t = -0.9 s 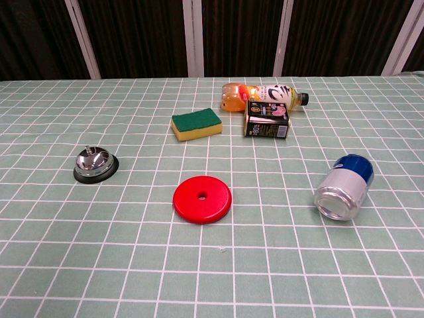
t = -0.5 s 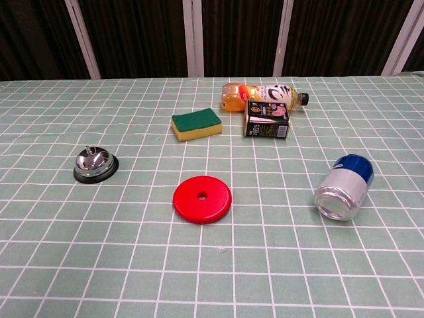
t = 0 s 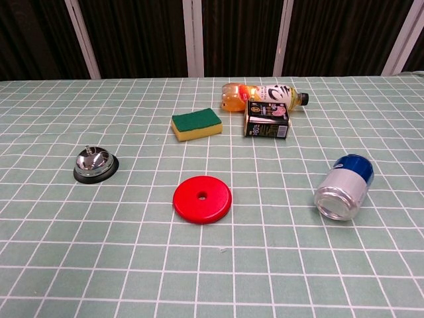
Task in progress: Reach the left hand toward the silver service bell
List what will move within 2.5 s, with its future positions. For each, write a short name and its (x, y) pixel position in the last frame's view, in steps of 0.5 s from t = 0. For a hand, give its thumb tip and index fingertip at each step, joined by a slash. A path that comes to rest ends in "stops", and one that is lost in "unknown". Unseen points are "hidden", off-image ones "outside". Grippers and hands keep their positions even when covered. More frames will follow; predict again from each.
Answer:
left robot hand: outside (0, 136)/(18, 95) (36, 152)/(73, 117) (60, 167)/(100, 135) (62, 178)/(98, 143) (65, 156)/(99, 108)

